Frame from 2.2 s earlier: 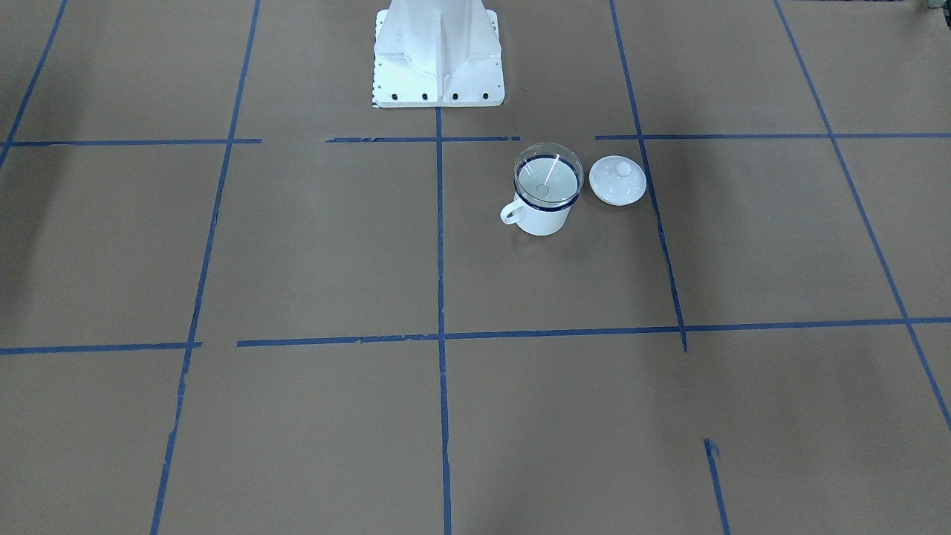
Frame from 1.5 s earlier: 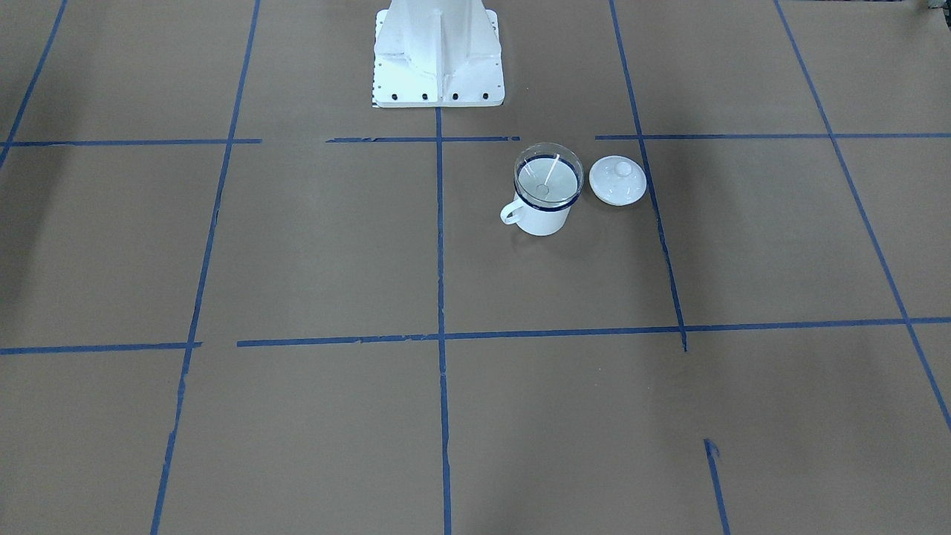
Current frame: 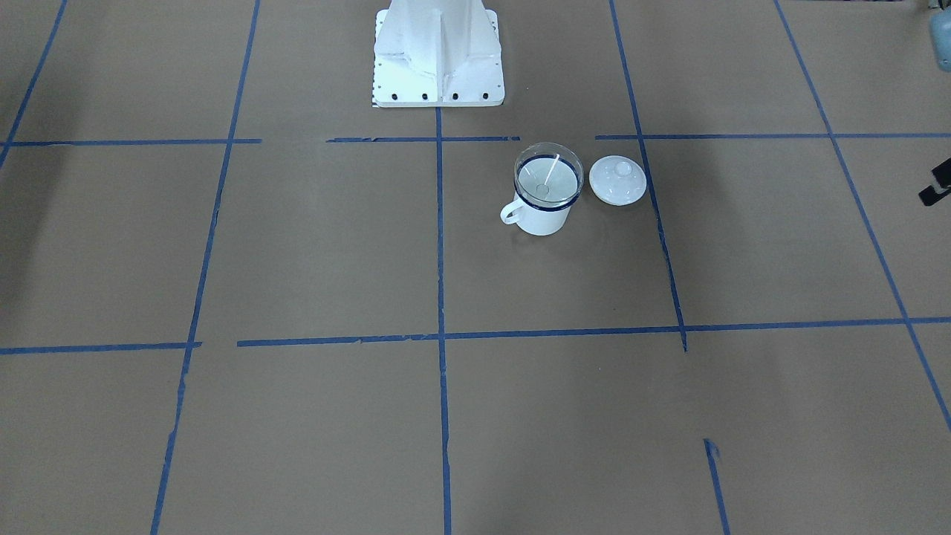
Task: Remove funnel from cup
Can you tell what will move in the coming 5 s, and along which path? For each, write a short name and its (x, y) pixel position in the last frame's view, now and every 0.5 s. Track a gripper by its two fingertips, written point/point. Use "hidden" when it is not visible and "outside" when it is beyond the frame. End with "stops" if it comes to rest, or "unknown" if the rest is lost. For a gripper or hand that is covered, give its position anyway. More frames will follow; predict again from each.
clear plastic funnel: (548, 172) (548, 172) (548, 172) (548, 172) (548, 172) (548, 172) (548, 172) (548, 172) (552, 167) (562, 199) (576, 269)
robot's left gripper: (903, 211)/(855, 219) (717, 199)/(676, 221) (610, 158)/(569, 189) (560, 154)/(521, 184) (545, 165)/(507, 196) (540, 176)/(510, 200) (536, 186)/(515, 202) (527, 193)/(521, 199) (521, 186)/(519, 187) (533, 195)/(532, 196) (556, 316)/(555, 317)

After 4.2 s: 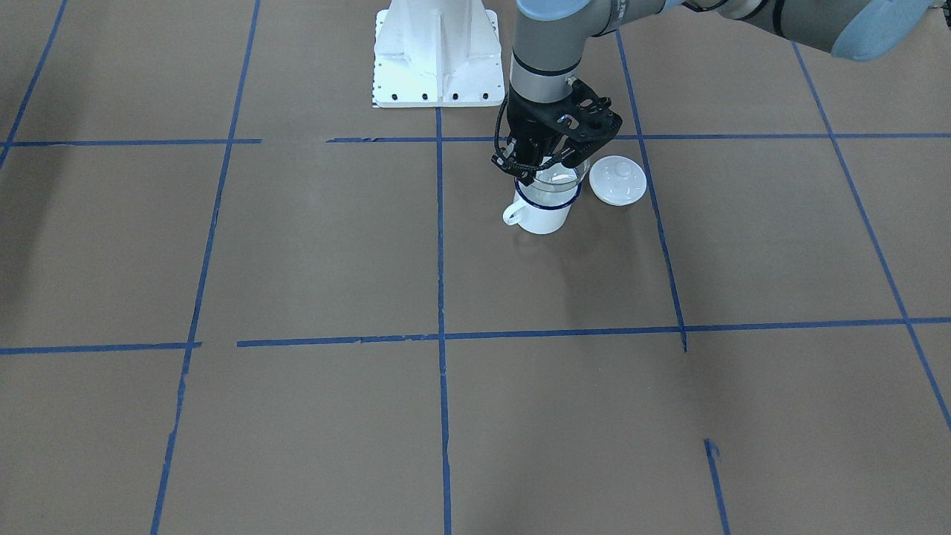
clear plastic funnel: (554, 163) (569, 234) (584, 304) (599, 370) (626, 371) (621, 368) (612, 363) stops
robot's left gripper: (526, 182)/(525, 183) (544, 248)/(543, 249) (570, 367)/(570, 368) (633, 380)/(633, 381) (628, 381)/(628, 381) (607, 370)/(607, 370) (606, 369)/(606, 370) (611, 370)/(610, 374) (617, 355)/(610, 372) (617, 294)/(597, 315) (648, 217)/(623, 245)

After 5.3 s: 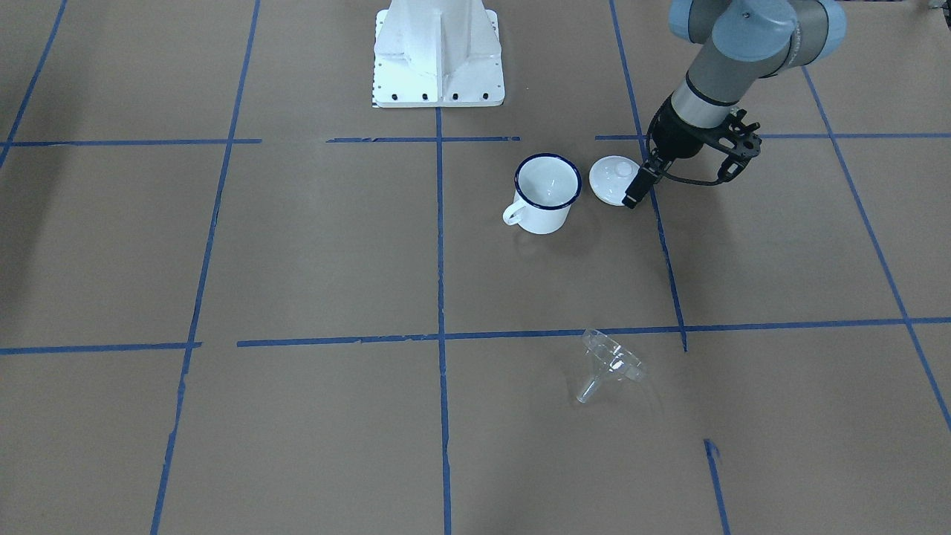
white round lid: (618, 180) (618, 180) (618, 180) (618, 180) (616, 180) (614, 181) (614, 161) (600, 148) (573, 158) (558, 168) (548, 174)
robot's left gripper: (650, 178)/(626, 207) (635, 147)/(614, 178) (636, 149)/(616, 179) (632, 161)/(615, 188) (625, 169)/(613, 187) (625, 161)/(618, 172) (637, 134)/(629, 146) (594, 134)/(585, 147) (568, 147)/(558, 161) (557, 154)/(547, 168) (556, 157)/(546, 171)

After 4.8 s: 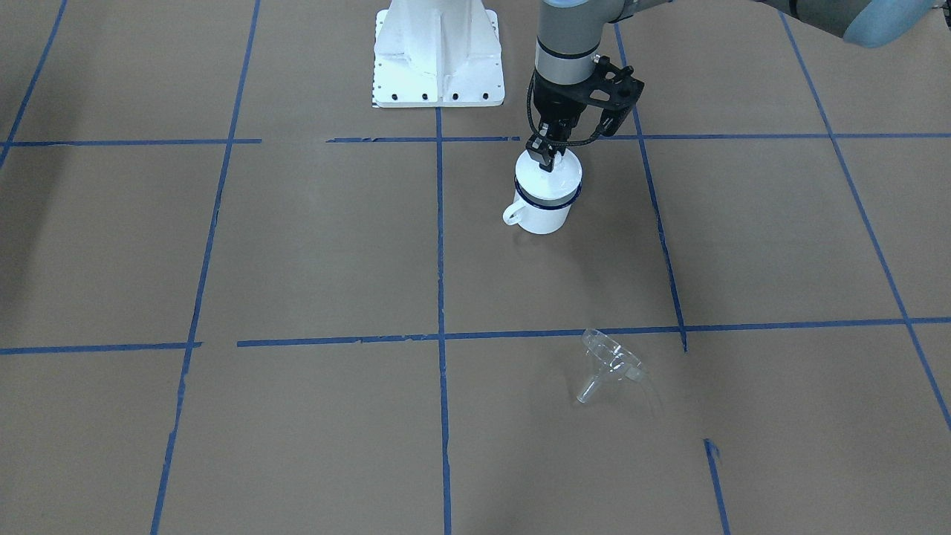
robot's left gripper: (556, 156)/(546, 170) (556, 160)/(546, 173) (555, 162)/(544, 175) (554, 164)/(544, 177) (563, 152)/(538, 183) (606, 158)/(568, 188) (782, 188)/(729, 211) outside outside outside outside

